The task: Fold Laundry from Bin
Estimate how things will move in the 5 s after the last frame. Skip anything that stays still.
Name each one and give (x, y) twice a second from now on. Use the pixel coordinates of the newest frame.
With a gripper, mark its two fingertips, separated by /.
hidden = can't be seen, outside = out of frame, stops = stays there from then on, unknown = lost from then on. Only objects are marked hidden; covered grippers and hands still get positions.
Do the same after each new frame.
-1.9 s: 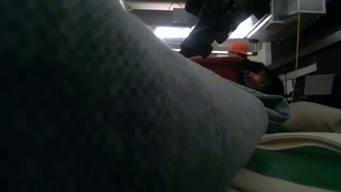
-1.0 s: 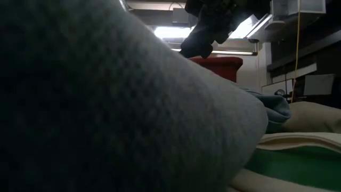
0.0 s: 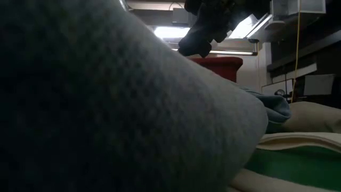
light blue denim jeans: (123, 104) (123, 104) (123, 104) (123, 104) (123, 104) (123, 104) (123, 104) (123, 104) (117, 106) stops
right gripper: (178, 51)/(182, 55) (178, 50)/(182, 55) (178, 50)/(182, 55) (186, 60)/(192, 64) (206, 83)/(216, 85) (207, 96)/(218, 97) (203, 106)/(214, 107) (205, 112)/(211, 114) (216, 113)/(220, 114) stops

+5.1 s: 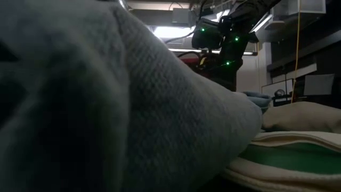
light blue denim jeans: (116, 106) (116, 106) (116, 106) (116, 106) (116, 106) (116, 106) (116, 106) (116, 106) (104, 111) stops
cream printed canvas tote bag: (188, 160) (188, 160) (188, 160) (188, 160) (188, 160) (188, 160) (188, 160) (188, 160) (178, 159) stops
left gripper: outside outside outside outside outside outside outside outside (72, 109)/(77, 109) (80, 101)/(91, 101) (61, 107)/(72, 107)
right gripper: (216, 112)/(221, 113) (216, 112)/(221, 113) (214, 109)/(222, 110) (215, 99)/(224, 101) (226, 109)/(235, 111) (233, 120)/(241, 121) (221, 93)/(229, 94) (232, 104)/(241, 106) (241, 118)/(248, 119) (215, 92)/(221, 93) (223, 98)/(230, 101)

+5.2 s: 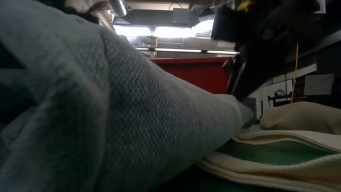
light blue denim jeans: (104, 111) (106, 111) (117, 107) (144, 110) (167, 113) (178, 115) stops
cream printed canvas tote bag: (178, 159) (178, 159) (183, 159) (190, 159) (194, 159) hidden hidden hidden hidden hidden hidden
left gripper: (53, 109)/(64, 109) (35, 115)/(40, 115) (17, 108)/(22, 108) (9, 108)/(14, 108) (7, 99)/(21, 96) (11, 72)/(48, 63) (9, 68)/(48, 58) (17, 65)/(53, 51) (19, 62)/(53, 47) stops
right gripper: (226, 100)/(234, 104) (234, 125)/(243, 128) (234, 111)/(242, 115) (239, 112)/(247, 115) (239, 99)/(248, 102) (232, 61)/(242, 64) (224, 44)/(238, 50) (233, 22)/(249, 31) (247, 29)/(264, 38) (242, 46)/(265, 61) (231, 46)/(260, 69)

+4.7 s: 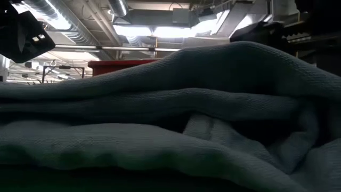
light blue denim jeans: (177, 115) (176, 113) (173, 114) (172, 114) (172, 116) (169, 107) (157, 79) (140, 65) (124, 66) (118, 73) (125, 91)
cream printed canvas tote bag: hidden hidden (194, 159) (194, 159) (194, 159) hidden (157, 159) (155, 158) (151, 156) (155, 150) (156, 142)
left gripper: (19, 62)/(53, 47) (19, 62)/(53, 47) (6, 61)/(32, 47) (0, 68)/(22, 51) (4, 86)/(20, 77) (12, 77)/(20, 75) outside outside outside outside (76, 59)/(82, 58)
right gripper: (234, 51)/(261, 69) (229, 43)/(259, 69) (228, 43)/(258, 69) (230, 45)/(256, 67) (231, 53)/(246, 65) (230, 48)/(238, 53) outside outside outside (203, 33)/(209, 33) (192, 67)/(198, 67)

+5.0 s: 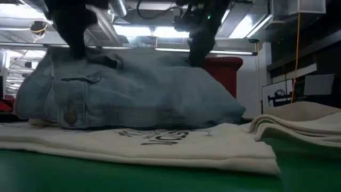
light blue denim jeans: (125, 91) (139, 100) (140, 101) (139, 107) (139, 107) (139, 107) (149, 114) (153, 113) (155, 113) (163, 114) (165, 114)
cream printed canvas tote bag: (156, 142) (163, 139) (164, 139) (165, 138) (165, 138) (165, 138) (149, 149) (149, 157) (149, 157) (146, 155) (143, 154)
left gripper: (76, 59)/(82, 58) (91, 80)/(96, 79) (90, 81)/(100, 78) (90, 83)/(99, 80) (99, 72)/(104, 71) (116, 76)/(125, 74) (94, 109)/(102, 108) (97, 68)/(104, 66) (112, 78)/(120, 76) (105, 107)/(113, 106) (108, 101)/(115, 100)
right gripper: (192, 67)/(198, 67) (190, 77)/(196, 77) (189, 76)/(198, 76) (189, 81)/(196, 78) (192, 63)/(197, 62) (205, 94)/(212, 93) (220, 115)/(228, 115) (222, 92)/(228, 91) (200, 90)/(206, 90) (215, 110)/(222, 110) (219, 107)/(225, 106)

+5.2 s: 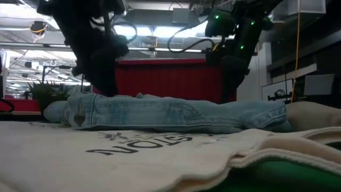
left gripper: (109, 99)/(116, 97) (121, 76)/(127, 73) (129, 72)/(135, 70) (128, 79)/(135, 76) (115, 89)/(123, 83) (80, 94)/(89, 89) (73, 104)/(84, 100) (75, 110)/(85, 108) (78, 110)/(84, 109) (82, 108)/(88, 107) (87, 104)/(92, 103)
right gripper: (220, 106)/(226, 105) (222, 94)/(228, 93) (208, 85)/(214, 84) (213, 89)/(219, 89) (234, 101)/(241, 100) (242, 105)/(249, 104) (244, 111)/(254, 110) (243, 115)/(253, 115) (237, 115)/(244, 115) (229, 111)/(235, 111) (222, 106)/(228, 106)

